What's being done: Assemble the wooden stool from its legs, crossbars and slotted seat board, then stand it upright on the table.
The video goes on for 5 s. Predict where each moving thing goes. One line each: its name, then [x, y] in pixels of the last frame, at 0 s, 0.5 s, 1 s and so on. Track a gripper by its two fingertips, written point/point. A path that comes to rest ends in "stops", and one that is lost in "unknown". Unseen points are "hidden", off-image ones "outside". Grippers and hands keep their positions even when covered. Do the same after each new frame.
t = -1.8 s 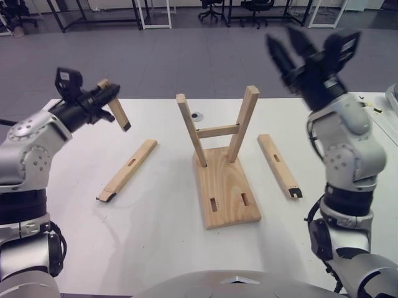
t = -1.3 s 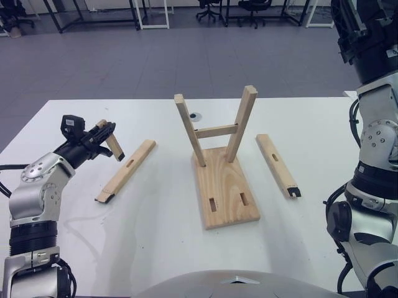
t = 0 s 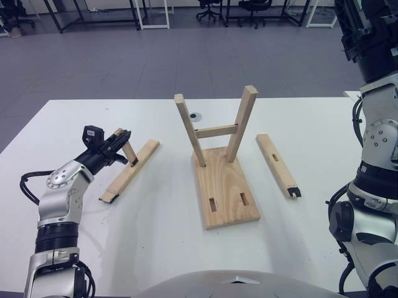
short wooden crossbar: [127, 148] [122, 148] [118, 148] [117, 148] [118, 149] [119, 150] [118, 151] [113, 129] [116, 31] [183, 2] [194, 11]
slotted wooden leg: [130, 171] [125, 171] [123, 171] [123, 171] [123, 171] [124, 171] [123, 172] [125, 153] [149, 63] [214, 32] [232, 51]
left gripper: [131, 132]/[125, 130] [126, 133]/[120, 132] [121, 132]/[115, 131] [121, 133]/[114, 132] [125, 145]/[118, 143] [130, 159]/[122, 157] [129, 171]/[121, 166] [128, 162]/[119, 154] [146, 79]/[135, 73] [208, 46]/[197, 45] [220, 71]/[210, 66]
right gripper: [333, 0]/[354, 0] [333, 0]/[354, 0] [333, 0]/[354, 0] [333, 0]/[354, 0] [333, 0]/[354, 0] [333, 0]/[353, 0] [335, 0]/[355, 0] [331, 2]/[351, 2] [297, 12]/[314, 9] [262, 9]/[279, 0] [264, 11]/[278, 0]

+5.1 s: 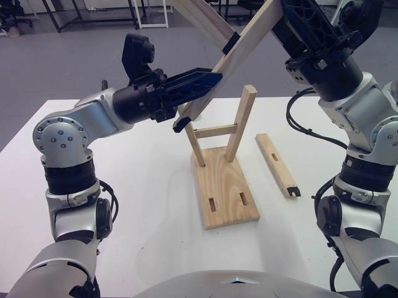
short wooden crossbar: [197, 12] [197, 112] [215, 178] [215, 181] [226, 178] [222, 174] stops
slotted wooden leg: [235, 55] [249, 107] [253, 166] [252, 169] [264, 173] [260, 172] stops
slotted wooden leg: [277, 165] [277, 165] [277, 165] [277, 165] [277, 165] [277, 165] [277, 165] [280, 164] [280, 133] [258, 24] [228, 50]
left gripper: [223, 76]/[213, 71] [191, 139]/[186, 129] [173, 166]/[167, 155] [173, 168]/[168, 156] [175, 170]/[169, 157] [177, 171]/[171, 158] [179, 173]/[172, 161] [178, 171]/[170, 160] [174, 132]/[163, 124] [175, 0]/[156, 0] [197, 0]/[182, 0]
right gripper: [264, 11]/[278, 0] [250, 85]/[260, 73] [251, 165]/[260, 142] [249, 169]/[259, 147] [266, 174]/[276, 153] [258, 185]/[267, 168] [265, 175]/[273, 160] [273, 165]/[281, 154] [273, 135]/[281, 129] [249, 28]/[263, 20] [227, 71]/[237, 58]

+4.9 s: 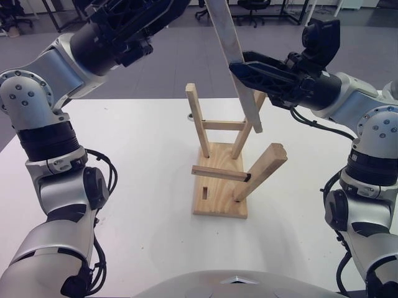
short wooden crossbar: [221, 173] [221, 173] [221, 173] [221, 173] [221, 173] [221, 173] [221, 173] [221, 173] [223, 174] [234, 169] [244, 165]
slotted wooden leg: [260, 172] [260, 172] [260, 172] [260, 172] [260, 172] [260, 172] [260, 172] [260, 172] [262, 173] [270, 168] [278, 163]
slotted wooden leg: [231, 47] [216, 62] [214, 65] [216, 78] [193, 69] [157, 126] [166, 143] [175, 159] [182, 168] [195, 164] [209, 161]
wooden stool seat with attached leg frame: [223, 159] [223, 159] [223, 159] [223, 159] [223, 159] [223, 159] [223, 159] [223, 159] [225, 159] [232, 155] [240, 151]
left gripper: [197, 0]/[180, 0] [199, 0]/[188, 0] [202, 8]/[191, 6] [192, 40]/[179, 34] [167, 42]/[155, 35] [143, 112]/[135, 91] [153, 132]/[146, 111] [163, 152]/[156, 130] [172, 161]/[167, 139] [188, 159]/[183, 137] [204, 156]/[199, 135]
right gripper: [229, 66]/[239, 54] [218, 89]/[226, 73] [216, 104]/[224, 86] [226, 104]/[232, 85] [231, 79]/[232, 60] [250, 68]/[252, 49] [249, 70]/[252, 50] [249, 71]/[251, 51] [246, 71]/[249, 50] [237, 84]/[251, 60] [227, 97]/[252, 70]

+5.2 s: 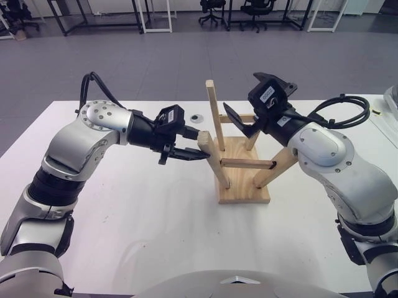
short wooden crossbar: [248, 163] [251, 159] [252, 153] [250, 151] [249, 150] [248, 150] [258, 149] [258, 147] [255, 144] [253, 143] [259, 148]
slotted wooden leg: [281, 161] [284, 152] [287, 147] [285, 145] [284, 144] [283, 145] [291, 143] [291, 140] [288, 139] [286, 138] [291, 140]
slotted wooden leg: [214, 160] [218, 155] [220, 150] [219, 147] [219, 145] [218, 145] [229, 145] [228, 142] [226, 140] [224, 138] [231, 143]
wooden stool seat with attached leg frame: [243, 149] [244, 145] [245, 141] [244, 139] [243, 137] [243, 137] [248, 137] [248, 135] [247, 134] [246, 133] [246, 137]
left gripper: [210, 155]/[205, 135] [216, 149]/[210, 130] [218, 145]/[212, 127] [219, 154]/[214, 130] [218, 142]/[211, 112] [228, 72]/[204, 40] [290, 95]/[266, 73] [289, 51]/[255, 28] [301, 53]/[266, 28] [289, 24]/[253, 12] [259, 76]/[229, 73]
right gripper: [223, 102]/[253, 74] [227, 143]/[243, 114] [256, 41]/[297, 16] [266, 64]/[307, 47] [273, 83]/[314, 73] [271, 84]/[312, 75] [257, 104]/[295, 93] [254, 92]/[292, 81] [259, 70]/[297, 57] [288, 23]/[329, 17] [287, 57]/[321, 59]

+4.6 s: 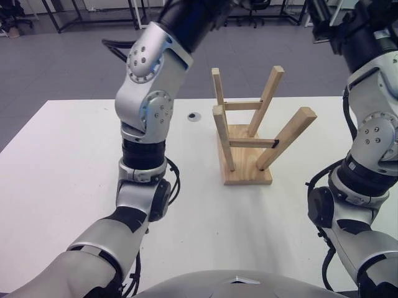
short wooden crossbar: [253, 143] [261, 150] [257, 145] [252, 150] [250, 152] [250, 153] [249, 153] [249, 155] [224, 155] [196, 157] [191, 158]
slotted wooden leg: [286, 138] [292, 141] [290, 138] [286, 146] [285, 149] [285, 150] [285, 151] [285, 154] [253, 163] [211, 174] [203, 177]
slotted wooden leg: [224, 138] [233, 145] [228, 142] [223, 143] [221, 144] [220, 144] [220, 143] [220, 144] [199, 139] [182, 135] [180, 135]
wooden stool seat with attached leg frame: [246, 133] [246, 138] [245, 134] [245, 137] [246, 139] [247, 140] [247, 141] [249, 143] [240, 147] [235, 155] [234, 156]
left gripper: [274, 0]/[236, 0] [256, 95]/[228, 91] [190, 33]/[155, 33] [208, 103]/[169, 99] [217, 121]/[179, 116] [222, 103]/[186, 100] [226, 84]/[194, 83] [165, 76]/[130, 80] [147, 82]/[110, 88] [147, 79]/[111, 85] [148, 153]/[119, 143]
right gripper: [308, 0]/[351, 0] [282, 71]/[313, 74] [304, 27]/[314, 22] [292, 98]/[321, 92] [284, 116]/[319, 111] [278, 98]/[312, 97] [273, 81]/[305, 83] [289, 100]/[324, 102] [254, 140]/[281, 128] [255, 42]/[283, 33] [269, 124]/[295, 107]

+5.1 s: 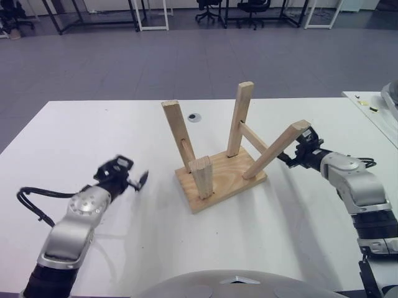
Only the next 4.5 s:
short wooden crossbar: [191, 158] [182, 157] [175, 154] [175, 154] [177, 149] [185, 127] [191, 128] stops
slotted wooden leg: [203, 177] [179, 179] [160, 173] [160, 173] [164, 163] [178, 122] [186, 116] stops
slotted wooden leg: [180, 135] [180, 135] [181, 132] [181, 132] [181, 130] [185, 128] [191, 141] [194, 142] [194, 142] [192, 144]
wooden stool seat with attached leg frame: [234, 156] [228, 165] [216, 169] [216, 169] [217, 165] [217, 150] [218, 150] [221, 151] stops
left gripper: [148, 171]/[121, 158] [173, 176]/[157, 156] [155, 181]/[140, 160] [166, 199]/[159, 173] [183, 189]/[174, 174] [192, 149]/[184, 142] [193, 126]/[187, 124] [170, 129]/[163, 125] [172, 165]/[171, 149] [179, 175]/[176, 159]
right gripper: [272, 151]/[297, 132] [256, 181]/[274, 162] [258, 198]/[271, 176] [250, 213]/[258, 188] [238, 193]/[246, 180] [239, 148]/[247, 142] [237, 126]/[243, 124] [262, 116]/[266, 118] [260, 163]/[264, 148] [254, 176]/[260, 158]

